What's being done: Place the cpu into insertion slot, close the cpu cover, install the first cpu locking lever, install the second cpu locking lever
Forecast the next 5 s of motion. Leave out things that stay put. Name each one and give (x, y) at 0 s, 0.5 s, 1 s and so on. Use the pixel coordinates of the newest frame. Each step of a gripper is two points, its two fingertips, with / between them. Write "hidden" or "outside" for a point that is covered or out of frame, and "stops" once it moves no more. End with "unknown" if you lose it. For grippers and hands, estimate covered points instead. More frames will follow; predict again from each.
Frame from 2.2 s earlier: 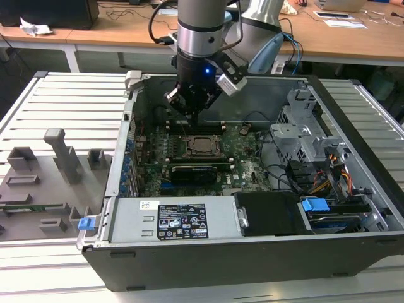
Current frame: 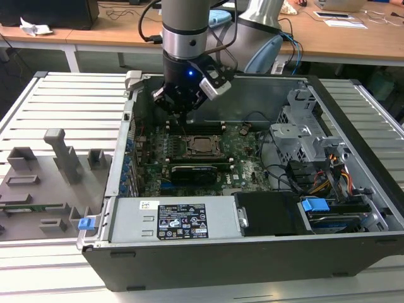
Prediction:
first metal cpu locking lever: (184, 129) (184, 129) (184, 129) (184, 129) (184, 129) (184, 129) (184, 129) (184, 129) (186, 129) (190, 129) (193, 129)
gripper: (182, 125)/(182, 125) (180, 125)/(180, 125) (178, 125)/(178, 125) (174, 125)/(174, 125) (174, 125)/(174, 125) (175, 124)/(174, 124) (175, 122)/(174, 122) (177, 122)/(177, 122) (183, 122)/(183, 122) (190, 122)/(189, 122) (194, 123)/(194, 123)

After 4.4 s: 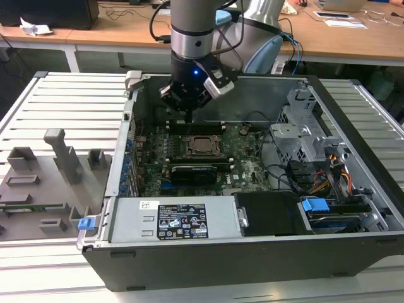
first metal cpu locking lever: (189, 129) (193, 129) (196, 130) (199, 130) stops
gripper: (188, 122)/(188, 122) (194, 122)/(194, 122) (194, 123)/(194, 123) (195, 123)/(194, 123) (197, 125)/(196, 125) (200, 126)/(199, 126) (200, 127)/(200, 127) (202, 127)/(202, 127) (204, 127)/(203, 127) (205, 129)/(205, 129) (206, 130)/(206, 130)

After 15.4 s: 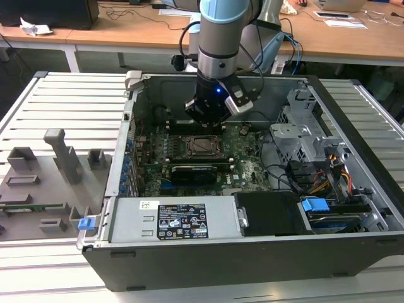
gripper: (209, 134)/(208, 134) (209, 134)/(209, 134) (209, 129)/(209, 129) (210, 124)/(210, 124) (211, 129)/(211, 129) (212, 135)/(212, 135) (212, 139)/(212, 139) (212, 145)/(212, 145) (212, 147)/(212, 147) (209, 150)/(209, 150) (200, 150)/(199, 150)

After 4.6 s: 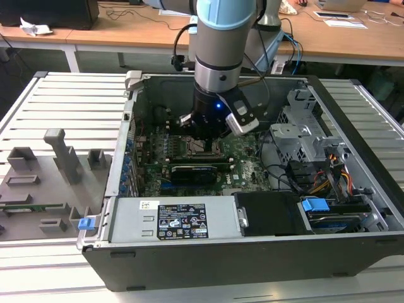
second metal cpu locking lever: (204, 148) (203, 149) (203, 150) (203, 151) (202, 151) (202, 152) (202, 153) stops
gripper: (207, 150)/(207, 150) (199, 151)/(199, 151) (197, 152)/(197, 152) (196, 151)/(196, 151) (194, 153)/(194, 153) (192, 154)/(192, 154) (191, 155)/(191, 155) (188, 156)/(188, 156) stops

